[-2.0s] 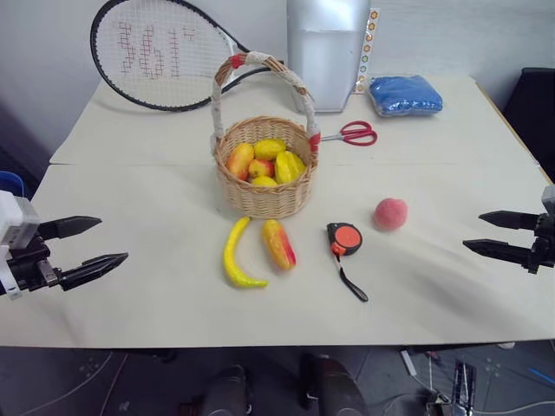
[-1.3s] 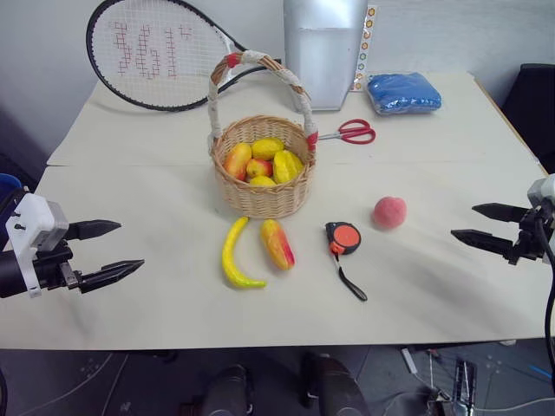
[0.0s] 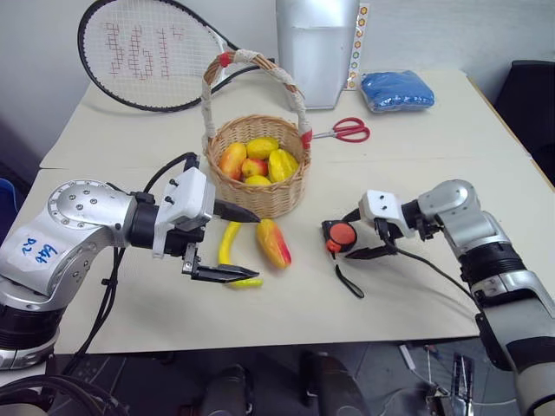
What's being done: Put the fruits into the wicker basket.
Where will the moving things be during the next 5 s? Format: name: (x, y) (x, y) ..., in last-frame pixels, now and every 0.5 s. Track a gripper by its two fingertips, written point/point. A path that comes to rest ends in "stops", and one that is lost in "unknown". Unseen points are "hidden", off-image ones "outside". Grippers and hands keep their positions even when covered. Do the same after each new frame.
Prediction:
orange and black tape measure: (339, 236) (412, 188) (476, 189) (472, 231) (471, 234) (480, 242) hidden hidden hidden hidden hidden
yellow banana: (232, 257) (234, 257) (235, 257) (229, 257) (229, 257) (235, 254) (232, 254) (227, 250) (239, 215) (251, 180) (255, 159)
pink peach: (383, 211) (389, 211) (388, 211) (382, 208) (382, 209) (390, 213) (390, 213) (387, 212) (391, 212) stops
wicker basket: (258, 156) (262, 155) (262, 155) (254, 155) (255, 156) (265, 155) (265, 155) (262, 155) (268, 152) (273, 149) (274, 147)
left gripper: (261, 220)/(259, 274) (262, 204)/(263, 258) (266, 193)/(269, 246) (264, 193)/(272, 244) (207, 221)/(232, 250) (190, 249)/(216, 253) (216, 253)/(229, 250) (229, 249)/(234, 243) (242, 209)/(247, 205) (254, 170)/(259, 167) (252, 148)/(258, 156)
right gripper: (338, 223)/(344, 257) (413, 180)/(403, 206) (476, 187)/(455, 204) (477, 213)/(451, 226) (422, 170)/(408, 205) (345, 192)/(346, 244) (343, 196)/(337, 246) (345, 194)/(334, 244) (348, 187)/(335, 235) (350, 180)/(335, 226) (355, 178)/(339, 224)

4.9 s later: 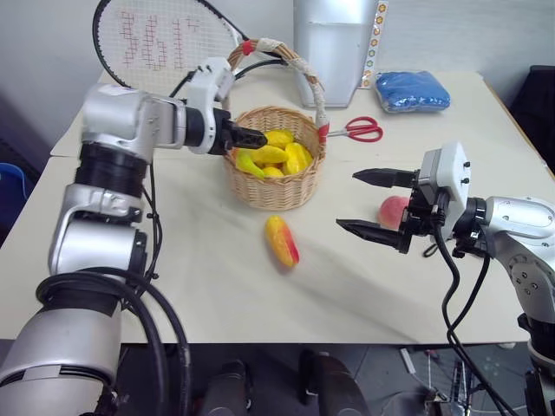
orange and black tape measure: hidden hidden hidden (488, 242) (487, 241) (483, 240) hidden (488, 240) (483, 241) (479, 240) (476, 237)
yellow and red mango: (283, 241) (283, 241) (283, 241) (285, 240) (272, 236) (213, 202) (231, 114) (252, 135) (261, 144) (257, 145) (252, 145)
pink peach: (395, 212) (394, 212) (395, 213) (398, 213) (397, 213) (393, 213) (399, 214) (397, 213) (394, 213) (391, 213) (376, 210)
left gripper: (263, 135)/(267, 140) (207, 199)/(223, 216) (218, 233)/(234, 250) (290, 230)/(297, 234) (274, 239)/(281, 246) (209, 211)/(217, 219) (219, 115)/(230, 130) (220, 86)/(243, 110) (222, 164)/(230, 206) (244, 187)/(251, 236) (238, 176)/(251, 222)
right gripper: (352, 175)/(336, 221) (365, 191)/(351, 237) (369, 207)/(358, 254) (363, 218)/(352, 265) (362, 216)/(349, 262) (359, 205)/(345, 252) (363, 191)/(345, 235) (378, 199)/(355, 237) (468, 234)/(433, 257) (432, 213)/(400, 226) (391, 206)/(362, 219)

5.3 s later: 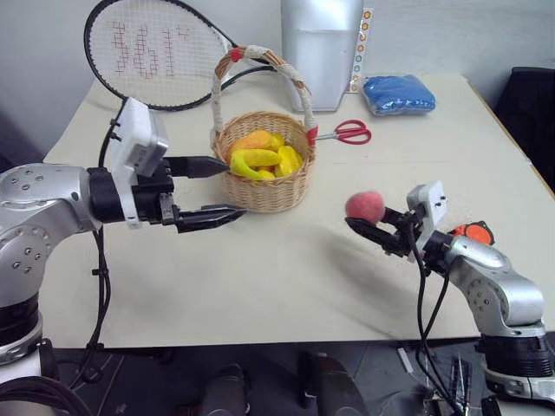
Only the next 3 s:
yellow banana: (250, 160) (243, 160) (239, 159) (238, 159) (238, 159) (325, 143) (402, 137)
yellow and red mango: (250, 145) (245, 144) (243, 142) (241, 142) (241, 141) (331, 131) (413, 129)
pink peach: (365, 208) (299, 178) (271, 163) (277, 166) (278, 169) (358, 169) hidden
wicker basket: (264, 150) (258, 149) (255, 149) (253, 149) (253, 148) (346, 135) (419, 141)
left gripper: (230, 167)/(246, 210) (212, 162)/(233, 201) (205, 157)/(228, 196) (205, 144)/(229, 184) (207, 134)/(231, 174) (224, 140)/(242, 181) (243, 132)/(261, 179)
right gripper: (371, 207)/(344, 219) (302, 168)/(273, 182) (295, 138)/(263, 154) (324, 130)/(293, 142) (302, 129)/(287, 130) (408, 110)/(397, 110) (473, 133)/(462, 132)

